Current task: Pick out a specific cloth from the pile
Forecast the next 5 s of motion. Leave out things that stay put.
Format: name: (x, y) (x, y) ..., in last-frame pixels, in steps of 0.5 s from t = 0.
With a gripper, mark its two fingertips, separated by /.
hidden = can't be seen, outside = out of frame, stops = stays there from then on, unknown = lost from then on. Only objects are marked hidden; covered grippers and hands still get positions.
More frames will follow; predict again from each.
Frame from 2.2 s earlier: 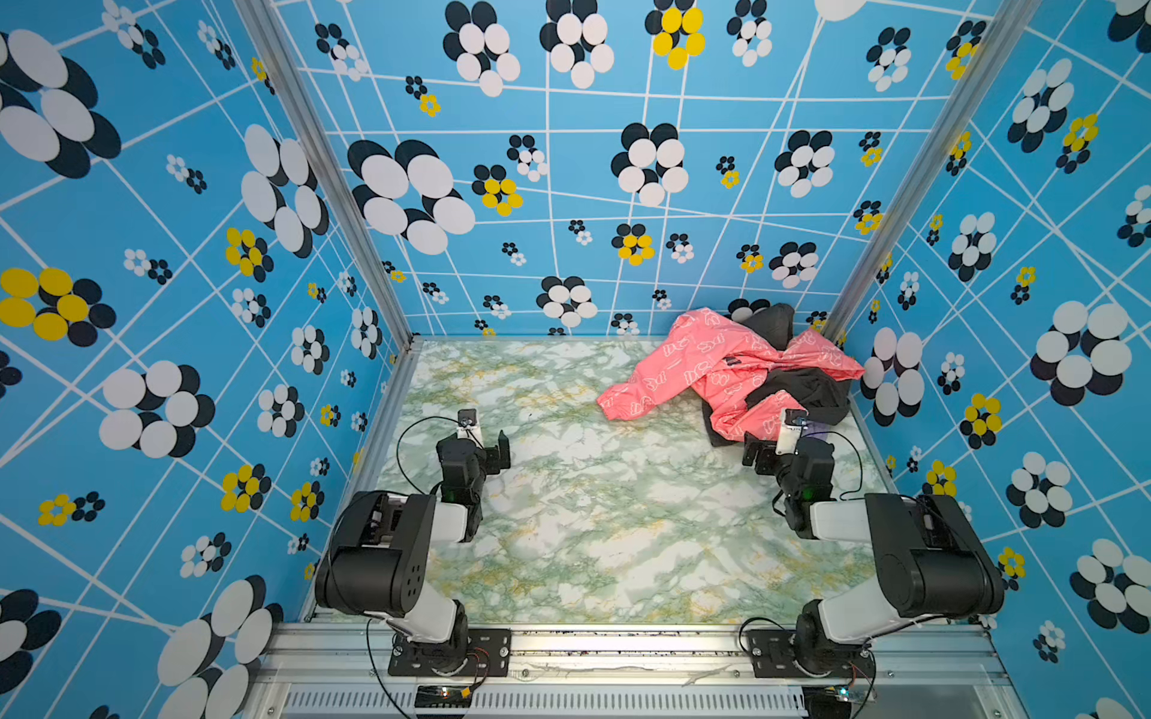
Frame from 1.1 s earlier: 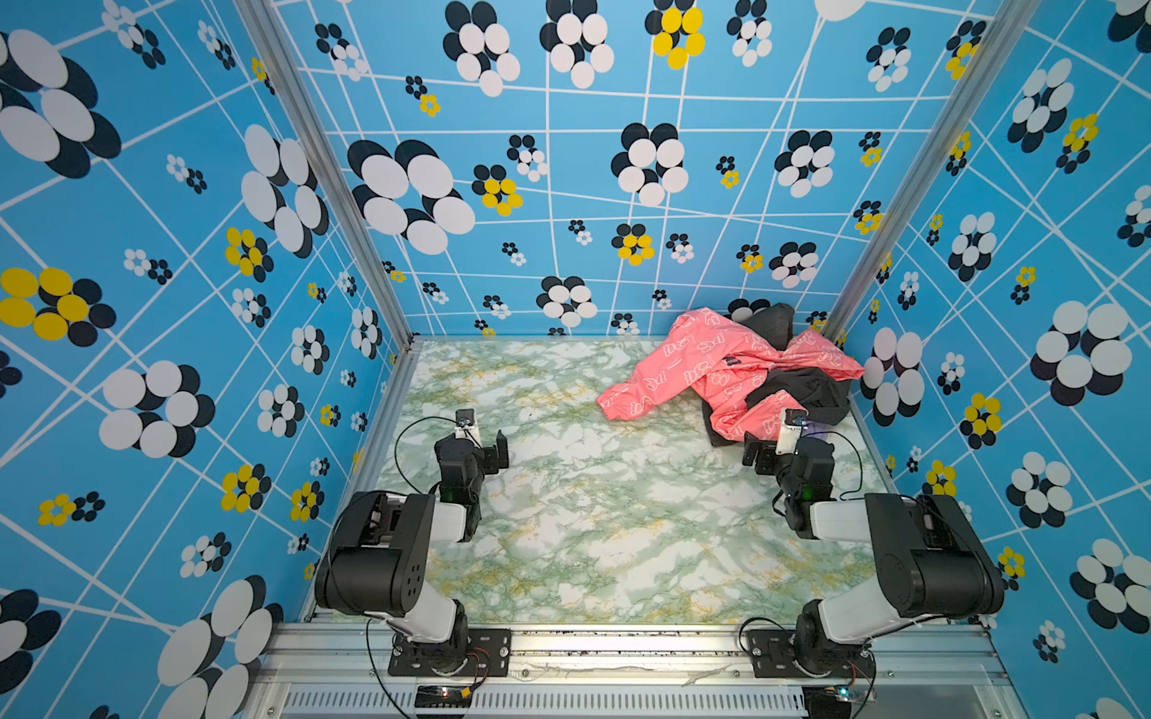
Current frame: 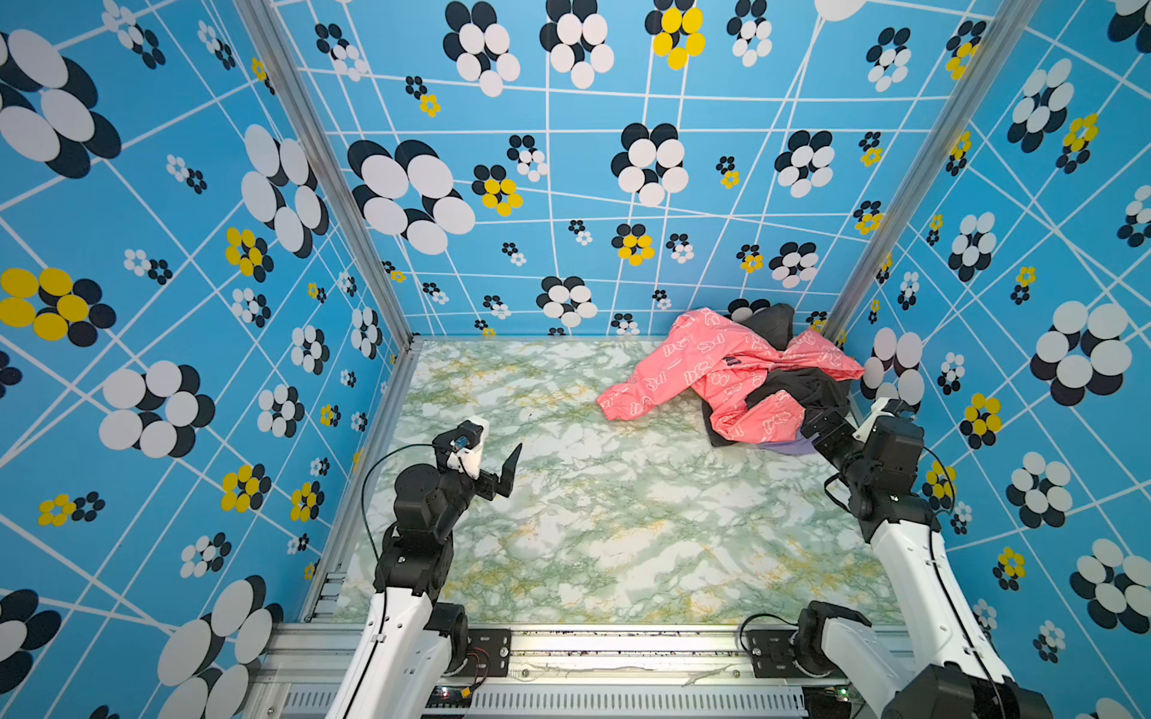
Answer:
purple cloth: (795, 415) (795, 415) (795, 415) (795, 415) (799, 415) (814, 416) (827, 411) (834, 390) (810, 370) (743, 402) (671, 451)
pink patterned cloth: (727, 372) (727, 372) (727, 372) (727, 372) (727, 372) (727, 373) (723, 376) (709, 382) (699, 387) (721, 381) (752, 372)
dark grey cloth: (777, 379) (777, 379) (777, 379) (777, 379) (776, 377) (773, 369) (773, 365) (777, 365) (788, 378) (796, 390) (800, 397)
robot's right gripper: (809, 410)/(840, 439) (809, 425)/(821, 452) (801, 437)/(807, 459) (797, 443)/(799, 454) (806, 428)/(807, 429) (835, 390)/(835, 391) (867, 351)/(867, 352) (880, 311)/(880, 312) (865, 256)/(865, 257) (676, 325)/(681, 324) (649, 402)/(674, 387)

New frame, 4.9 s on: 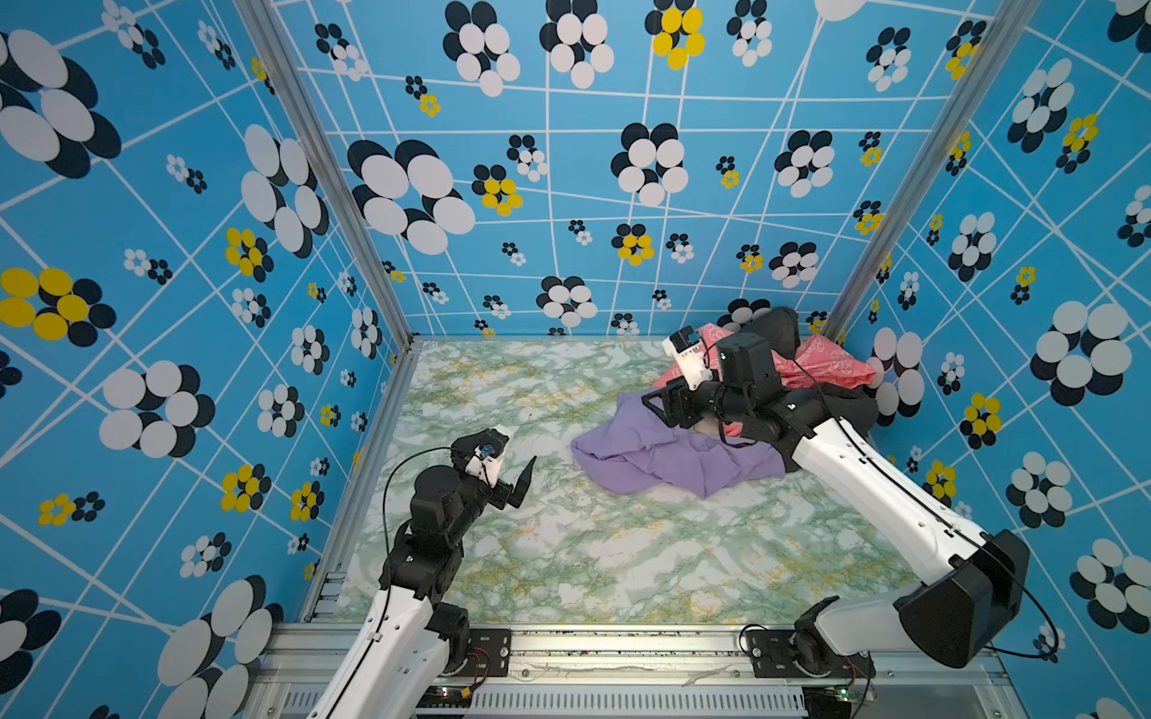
purple cloth: (671, 451) (671, 451) (671, 451) (669, 448) (643, 414) (550, 404) (525, 439) stops
pink patterned cloth: (752, 372) (752, 372) (752, 372) (752, 372) (746, 377) (727, 383) stops
robot's left gripper: (489, 431)/(534, 458) (491, 432)/(535, 458) (490, 432)/(535, 460) (490, 433)/(535, 460) (492, 433)/(536, 461) (500, 431)/(544, 460) (491, 431)/(538, 452) (479, 452)/(519, 433) (508, 500)/(527, 461) (516, 510)/(531, 468) (521, 497)/(527, 477)
robot's right gripper: (643, 400)/(667, 386) (655, 423)/(683, 413) (645, 440)/(657, 440) (646, 407)/(647, 407) (596, 313)/(597, 313) (542, 306)/(554, 304) (584, 393)/(620, 377) (647, 402)/(687, 390) (650, 407)/(691, 397) stops

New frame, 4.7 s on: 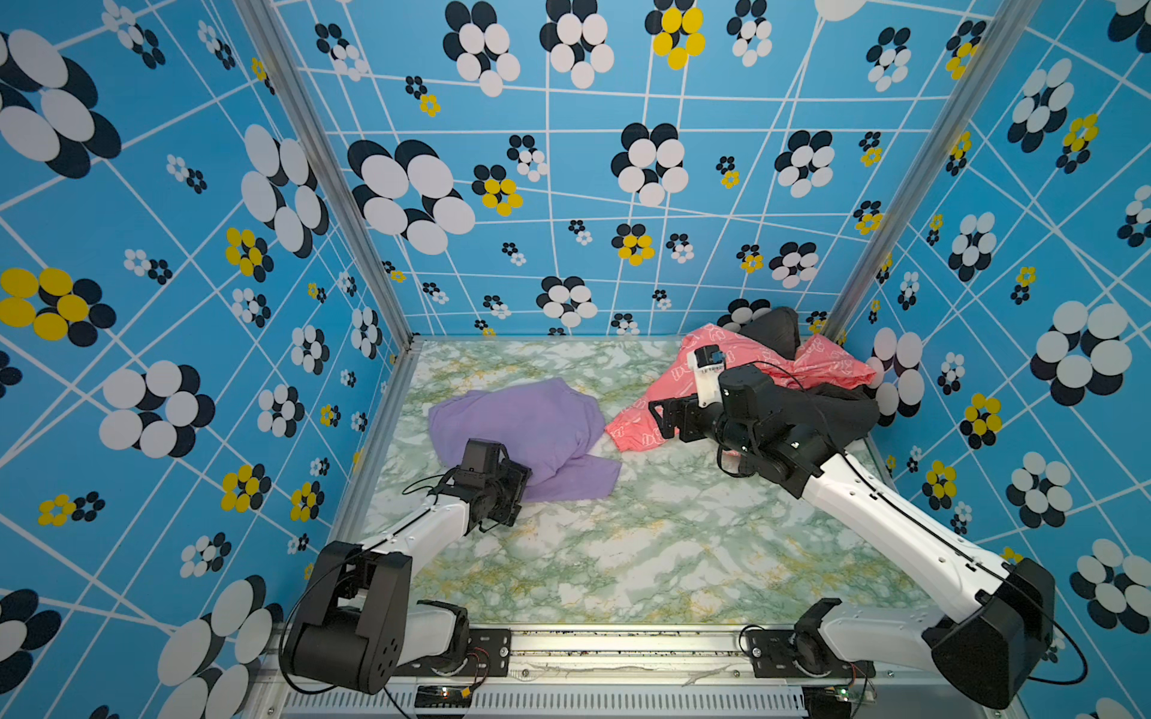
purple cloth: (525, 439) (525, 439) (522, 435) (493, 357) (498, 394) (502, 424) stops
robot's left gripper: (519, 505)/(529, 473) (523, 491)/(526, 481) (516, 469)/(516, 468) (493, 312)/(494, 311) (487, 421)/(488, 420) (476, 483)/(477, 482) (464, 492)/(474, 475) (416, 429)/(458, 404) (442, 433)/(489, 434) (445, 443)/(490, 440) (449, 442)/(493, 439)
robot's right gripper: (650, 406)/(691, 398) (654, 407)/(695, 399) (657, 409)/(697, 402) (662, 406)/(702, 400) (670, 413)/(711, 405) (671, 413)/(712, 405) (673, 417)/(714, 409) (677, 418)/(719, 408) (687, 427)/(732, 416) (741, 434)/(790, 437) (745, 441)/(792, 443)

